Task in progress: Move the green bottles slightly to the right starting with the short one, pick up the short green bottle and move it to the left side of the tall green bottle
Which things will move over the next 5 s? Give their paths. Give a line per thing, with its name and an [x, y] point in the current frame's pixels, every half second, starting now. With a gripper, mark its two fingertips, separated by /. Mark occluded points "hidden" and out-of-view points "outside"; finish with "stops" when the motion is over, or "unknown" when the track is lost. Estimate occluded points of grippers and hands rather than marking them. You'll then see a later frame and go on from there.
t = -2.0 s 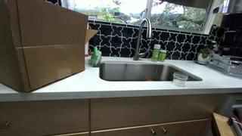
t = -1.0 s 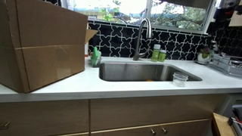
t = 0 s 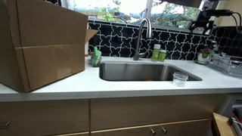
gripper: [202, 36]/[190, 36] [191, 36]/[180, 35] [190, 37]/[179, 36] [181, 37]/[172, 37] [181, 36]/[172, 36] [176, 39]/[169, 40] [170, 41]/[167, 43] [168, 43]/[166, 46] [166, 45]/[166, 47] [166, 45]/[165, 47] [165, 46]/[164, 48]

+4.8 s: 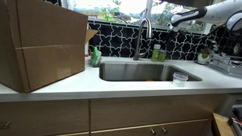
short green bottle: [162, 56] [162, 56] [163, 56] [164, 56] [166, 56] [168, 56] stops
gripper: [165, 46]/[165, 48] [164, 46]/[164, 48] [165, 47]/[165, 48] [167, 47]/[167, 47] [173, 47]/[172, 48] [175, 48]/[173, 49] [175, 43]/[171, 45] [171, 40]/[166, 41] [166, 45]/[160, 45] [164, 46]/[158, 46] [161, 47]/[156, 47]

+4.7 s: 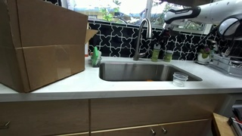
tall green bottle: [156, 53] [158, 53] [160, 53] [162, 53] stops
gripper: [162, 46]/[157, 47] [160, 47]/[156, 48] [162, 48]/[158, 48] [166, 48]/[162, 49] [167, 45]/[162, 46] [175, 39]/[169, 39] [180, 42]/[174, 43] [178, 46]/[172, 45] [175, 46]/[171, 46] [174, 47]/[171, 47] [173, 47]/[172, 47]

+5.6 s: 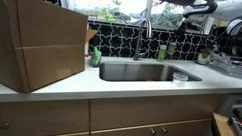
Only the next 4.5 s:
short green bottle: [172, 48] [177, 35] [173, 27] [162, 32] [158, 42] [155, 49] [154, 55] stops
gripper: [176, 39]/[174, 39] [182, 25]/[181, 25] [178, 15]/[177, 14] [167, 21]/[165, 20] [161, 33]/[160, 32] [158, 39]/[157, 39] [157, 45]/[156, 45] [158, 45]/[155, 44] [162, 34]/[156, 33] [174, 29]/[166, 28]

